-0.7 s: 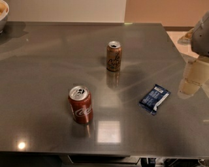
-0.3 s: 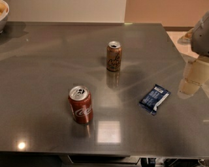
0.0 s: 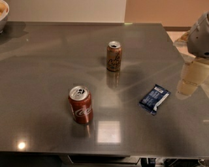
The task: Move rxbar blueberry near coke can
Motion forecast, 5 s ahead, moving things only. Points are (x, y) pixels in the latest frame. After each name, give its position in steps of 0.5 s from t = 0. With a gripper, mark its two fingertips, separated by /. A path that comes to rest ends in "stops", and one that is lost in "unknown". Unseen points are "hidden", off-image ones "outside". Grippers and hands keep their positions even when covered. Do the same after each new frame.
blue RXBAR snack bar: (155, 99) (155, 99) (155, 99) (155, 99) (155, 99) (155, 99) (155, 99) (154, 98) (152, 98) (147, 100) (139, 103)
robot gripper: (174, 44)/(180, 98) (165, 53)/(176, 104) (157, 62)/(172, 111) (150, 67)/(170, 114) (145, 72)/(169, 115) (142, 76)/(169, 115) (141, 83)/(165, 114) (144, 89)/(158, 107) (144, 92)/(153, 105) (139, 93)/(148, 105) (131, 94)/(138, 107)

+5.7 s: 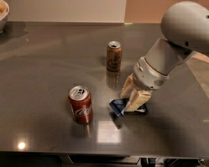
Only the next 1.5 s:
blue RXBAR snack bar: (128, 107) (123, 109) (119, 112) (117, 113)
robot gripper: (121, 97)/(127, 111) (116, 99)/(122, 113) (112, 102)/(117, 116) (110, 98)/(116, 115)

